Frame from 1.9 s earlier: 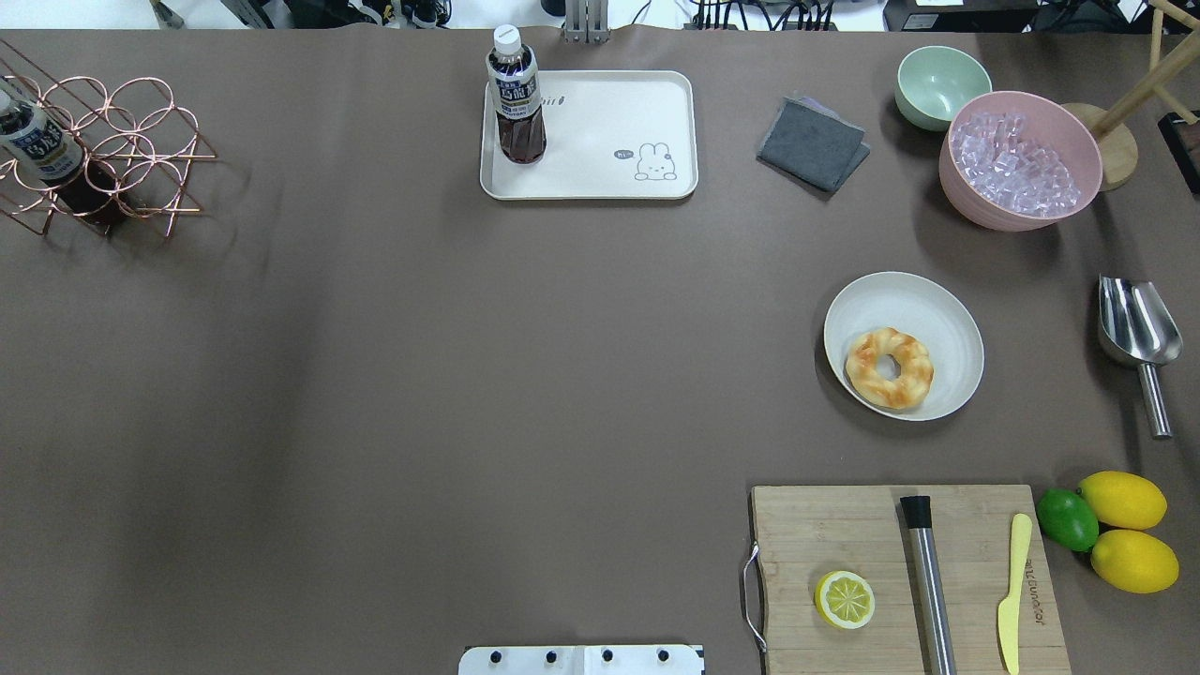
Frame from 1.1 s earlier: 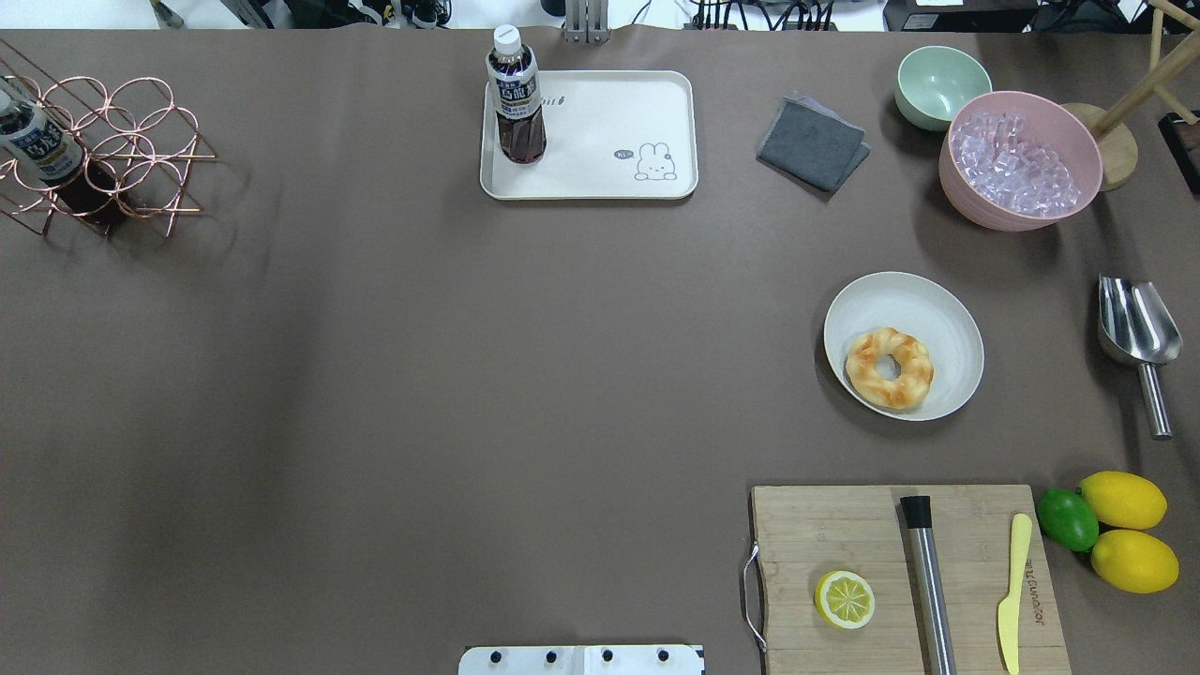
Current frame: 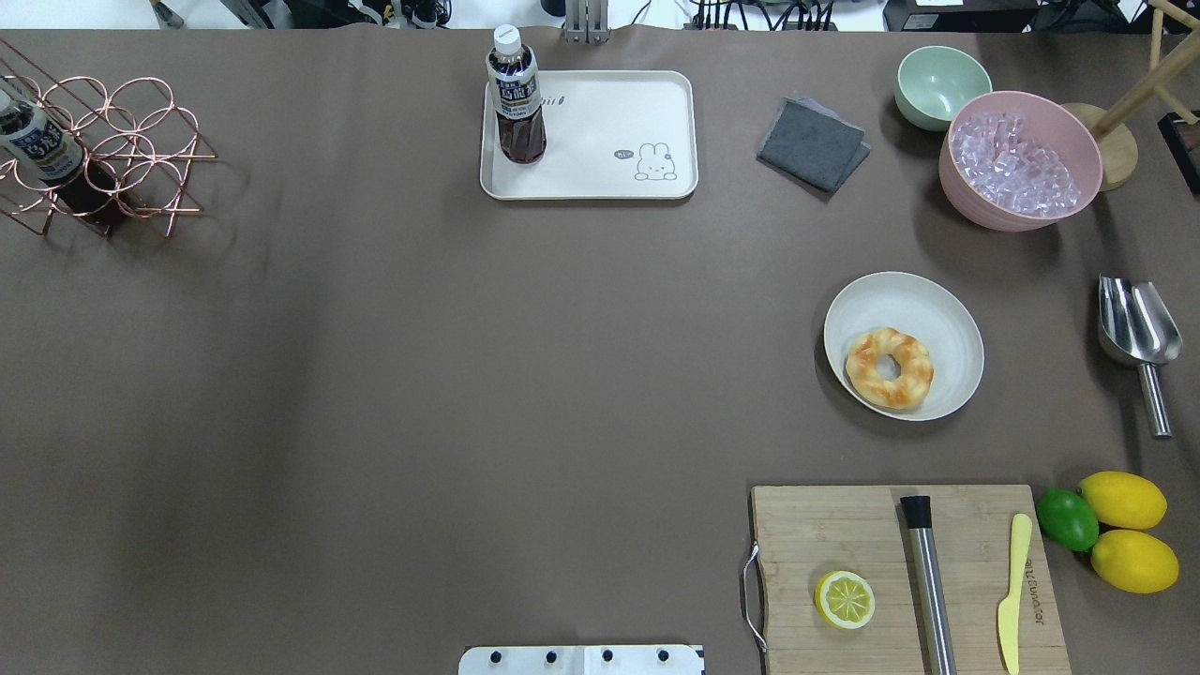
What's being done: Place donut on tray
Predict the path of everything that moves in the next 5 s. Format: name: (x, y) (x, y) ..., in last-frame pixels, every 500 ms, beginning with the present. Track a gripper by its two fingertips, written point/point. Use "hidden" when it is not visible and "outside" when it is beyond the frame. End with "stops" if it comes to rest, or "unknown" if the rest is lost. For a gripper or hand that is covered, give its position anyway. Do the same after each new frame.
black robot gripper: outside outside outside outside outside outside outside (1193, 266)/(1198, 272) (1117, 296)/(1128, 301) (1045, 314)/(1059, 318) (1012, 323)/(1027, 326)

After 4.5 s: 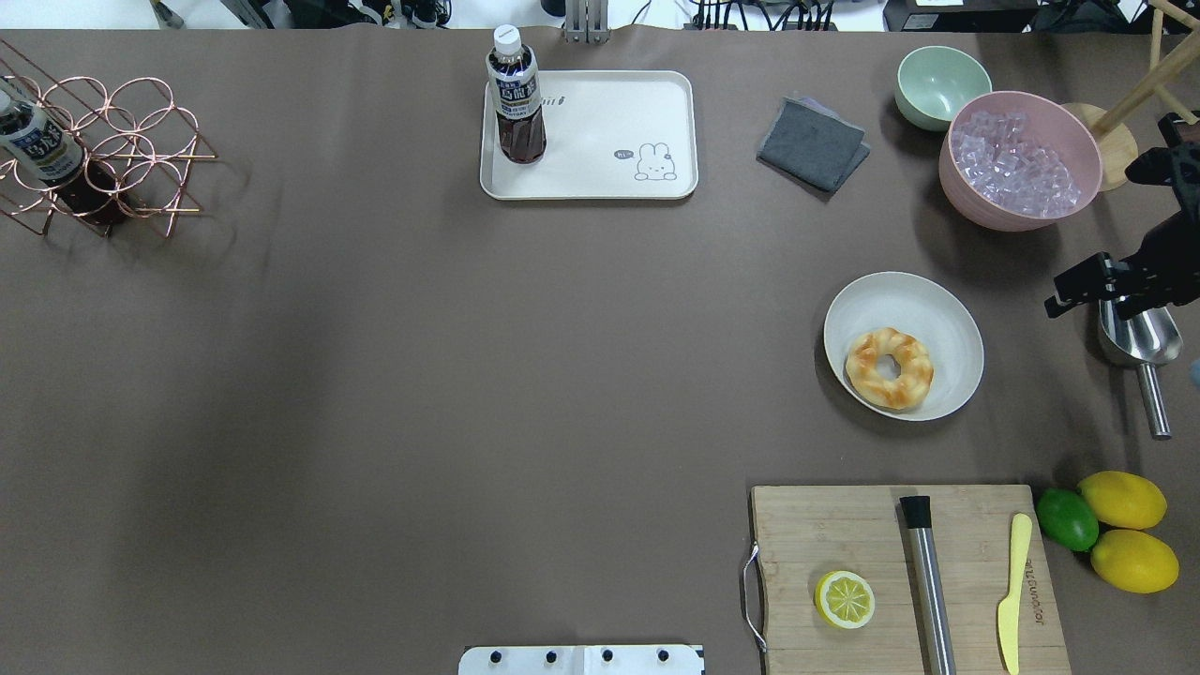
white round plate: (904, 347) (904, 347) (904, 347) (904, 347) (905, 346) (907, 345) (907, 345) (903, 345) (893, 344) (877, 327) (840, 293)
golden glazed donut: (889, 369) (889, 369) (889, 369) (889, 369) (890, 369) (893, 367) (893, 367) (888, 367) (878, 366) (862, 351) (824, 316)
black robot gripper: (1048, 313)/(1061, 317) (1015, 322)/(1029, 325) (982, 331)/(997, 334) (962, 339)/(978, 341) (971, 341)/(981, 343) (971, 343)/(977, 345) (967, 346)/(974, 348) (968, 347)/(974, 349) (963, 344)/(969, 346) (950, 327)/(956, 329) (913, 294)/(919, 296)

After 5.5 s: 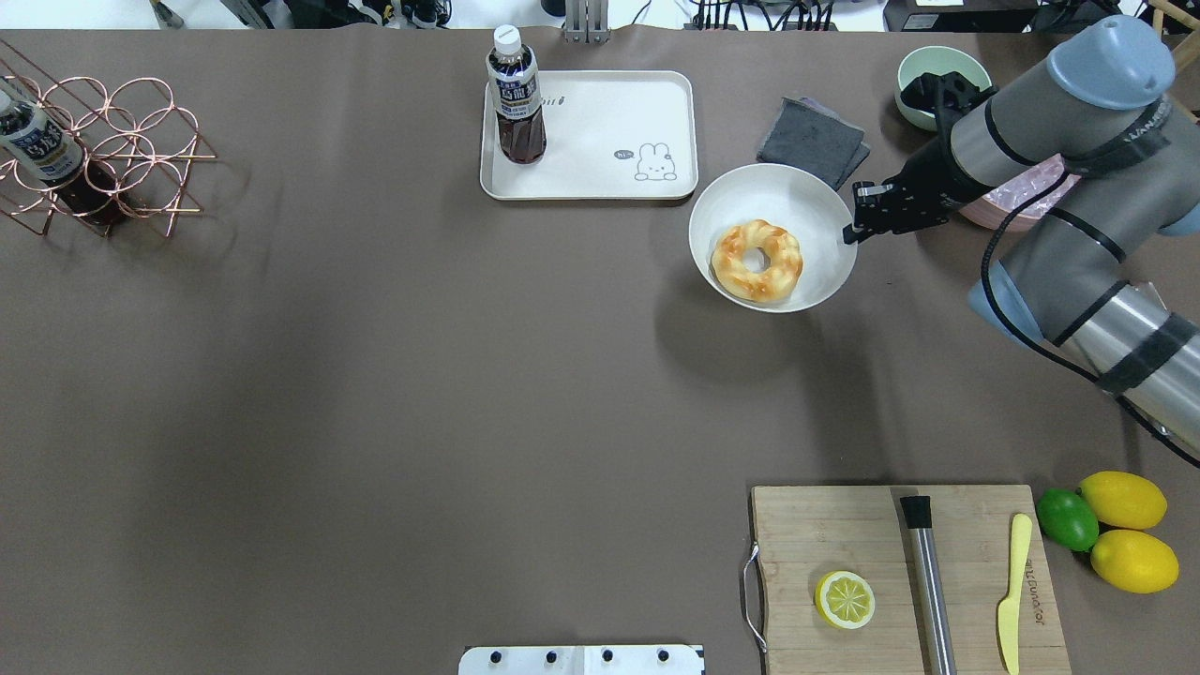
white round plate: (773, 238) (719, 188) (684, 138) (656, 111) (637, 114) (631, 112) (627, 108) (623, 101) (620, 97) (625, 113) (626, 118)
golden glazed donut: (757, 261) (702, 210) (667, 158) (641, 131) (623, 135) (618, 133) (613, 129) (608, 121) (605, 117) (608, 131) (609, 135)
black robot gripper: (846, 242)/(851, 244) (790, 195)/(796, 197) (754, 145)/(759, 147) (725, 116)/(729, 120) (704, 120)/(710, 122) (699, 117)/(703, 120) (694, 114)/(698, 117) (689, 112)/(693, 115) (685, 112)/(689, 115) (671, 108)/(694, 118) (660, 94)/(689, 104)

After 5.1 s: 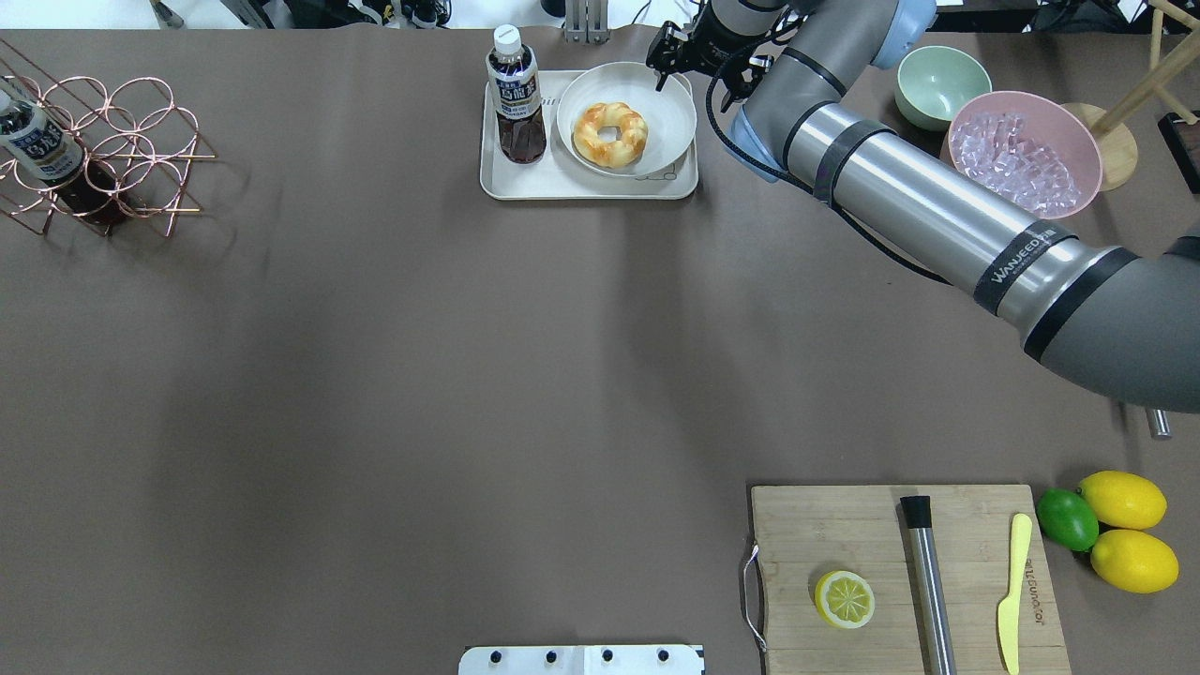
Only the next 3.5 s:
black robot gripper: (658, 90)/(686, 99) (693, 100)/(720, 110) (728, 111)/(753, 120) (776, 125)/(800, 135) (878, 161)/(898, 170) (1053, 239)/(1065, 245) (1170, 308)/(1179, 311) outside

